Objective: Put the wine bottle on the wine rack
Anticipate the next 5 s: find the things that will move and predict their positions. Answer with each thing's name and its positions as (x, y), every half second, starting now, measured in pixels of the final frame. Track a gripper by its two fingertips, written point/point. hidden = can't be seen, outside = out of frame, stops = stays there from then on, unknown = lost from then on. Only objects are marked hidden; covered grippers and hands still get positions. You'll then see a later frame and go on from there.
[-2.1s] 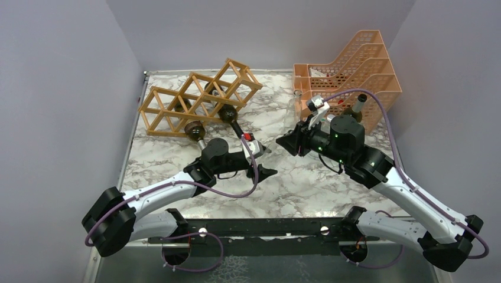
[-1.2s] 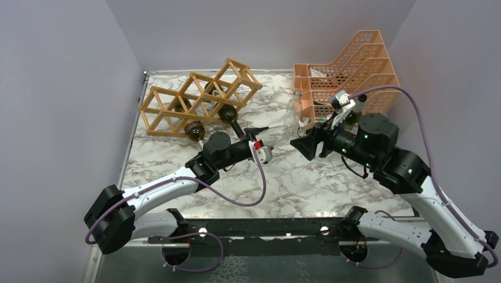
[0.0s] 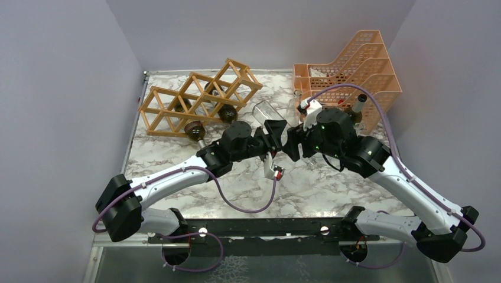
clear square glass bottle: (277, 125) (277, 126) (281, 125) (290, 118) (277, 126) (253, 133) (231, 131) (219, 124) (213, 117) (210, 113) (208, 111)
robot's left gripper: (287, 123)/(281, 133) (287, 122)/(281, 134) (289, 118)/(282, 137) (281, 109)/(281, 133) (230, 87)/(255, 109) (207, 88)/(238, 99) (194, 91)/(226, 98) (192, 92)/(224, 97) (190, 92)/(222, 97) (191, 91)/(223, 96) (195, 91)/(226, 97)
robot's right gripper: (283, 148)/(298, 139) (284, 148)/(297, 140) (287, 147)/(299, 141) (293, 138)/(306, 134) (279, 144)/(291, 140) (252, 151)/(264, 149) (226, 146)/(238, 143) (219, 137)/(231, 135) (205, 125)/(217, 125) (201, 116)/(213, 117) (198, 115)/(213, 116)

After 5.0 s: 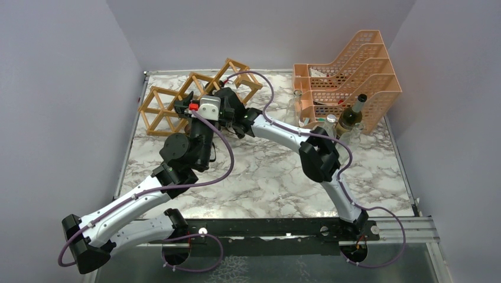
clear slim glass bottle: (292, 116) (292, 116) (292, 116) (292, 116) (292, 116) (292, 116) (292, 116) (292, 118) (290, 131) (284, 146) (280, 147)
robot's left gripper: (194, 91)/(226, 96) (195, 90)/(227, 96) (193, 87)/(225, 94) (198, 108)/(227, 117) (212, 124)/(237, 134) (215, 125)/(240, 135) (217, 126)/(242, 136) (221, 127)/(245, 137) (253, 136)/(271, 153) (272, 149)/(284, 168) (275, 148)/(286, 166)
robot's right gripper: (199, 116)/(213, 117) (200, 117)/(219, 117) (223, 110)/(242, 107) (275, 102)/(299, 97) (304, 108)/(329, 106) (289, 102)/(311, 98) (289, 98)/(303, 96) (290, 98)/(297, 97) (293, 112)/(299, 110) (290, 128)/(296, 126) (287, 133)/(292, 130)

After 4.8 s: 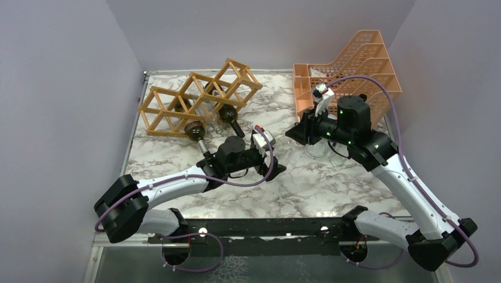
clear slim glass bottle: (280, 148) (281, 146) (283, 142) (282, 126) (282, 121) (282, 120) (281, 120) (281, 118) (280, 112) (267, 110) (253, 104)
robot's left gripper: (274, 149)/(286, 168) (279, 152)/(285, 165) (277, 141)/(281, 156) (285, 117)/(285, 130) (289, 112)/(286, 123) (288, 114)/(284, 124) (288, 112)/(283, 124) (287, 111)/(282, 126) (272, 100)/(277, 124) (239, 90)/(265, 110) (237, 98)/(263, 115)
robot's right gripper: (287, 132)/(292, 129) (288, 133)/(292, 130) (293, 135)/(305, 125) (294, 139)/(308, 128) (291, 140)/(304, 130) (291, 141)/(302, 133) (289, 142)/(301, 134) (289, 142)/(300, 135) (289, 130)/(301, 126) (271, 131)/(282, 128) (257, 125)/(268, 123)

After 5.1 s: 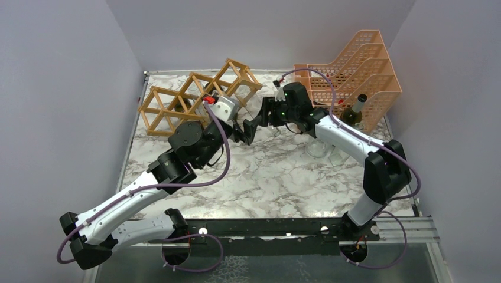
clear slim glass bottle: (250, 102) (243, 95) stops
clear tall glass bottle: (344, 146) (344, 146) hidden hidden (344, 146) (344, 146) (344, 146) (344, 146) (344, 146) (344, 146) (337, 155)
robot's left gripper: (235, 100)/(260, 116) (232, 102)/(258, 118) (226, 105)/(252, 119) (224, 105)/(251, 118) (221, 106)/(248, 120) (219, 112)/(245, 125) (222, 123)/(247, 135) (223, 125)/(247, 137) (223, 126)/(248, 137) (224, 126)/(248, 138) (232, 130)/(255, 143)
robot's right gripper: (254, 122)/(265, 120) (242, 110)/(253, 110) (234, 103)/(244, 103) (232, 103)/(247, 103) (238, 97)/(255, 96) (281, 96)/(301, 92) (335, 114)/(360, 118) (346, 123)/(367, 128) (350, 127)/(366, 131) (354, 125)/(362, 128) (351, 131)/(359, 132)

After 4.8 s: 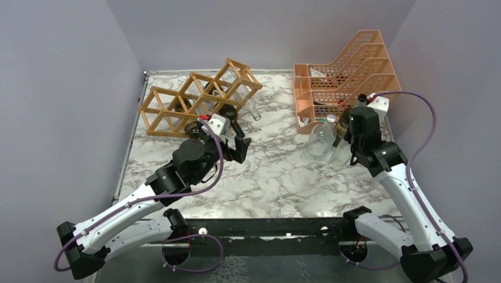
clear tall glass bottle: (344, 151) (326, 160) (299, 163) (293, 161) (289, 158) (287, 143) (283, 119) (285, 111) stops
robot's left gripper: (227, 127)/(250, 139) (248, 138)/(266, 155) (273, 154)/(285, 173) (282, 163)/(291, 181) (284, 163)/(289, 176) (278, 137)/(283, 153) (279, 110)/(281, 124) (287, 96)/(284, 107) (293, 104)/(288, 114) stops
robot's right gripper: (354, 129)/(362, 132) (333, 136)/(341, 136) (306, 140)/(311, 138) (298, 140)/(302, 138) (297, 140)/(302, 136) (308, 131)/(321, 121) (310, 124)/(324, 113) (304, 130)/(317, 119) (300, 134)/(312, 123) stops

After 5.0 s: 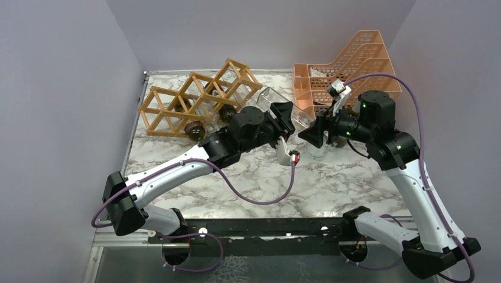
clear tall glass bottle: (287, 113) (287, 115) (278, 118) (252, 133) (215, 152) (197, 147) (186, 139) (179, 130) (174, 122) (174, 122) hidden
robot's left gripper: (293, 105)/(287, 117) (288, 102)/(285, 124) (264, 98)/(276, 121) (231, 66)/(262, 86) (227, 76)/(258, 91) (220, 83)/(250, 98) (215, 85)/(245, 100) (207, 87)/(238, 101) (207, 88)/(237, 102) (208, 89)/(238, 104) (195, 75)/(229, 90)
robot's right gripper: (299, 134)/(309, 125) (299, 132)/(308, 125) (292, 124)/(302, 120) (260, 145)/(269, 140) (212, 172)/(222, 165) (191, 155)/(203, 151) (181, 145)/(193, 144) (167, 133)/(180, 133) (165, 132)/(178, 132) (160, 126)/(180, 125) (165, 124)/(186, 123)

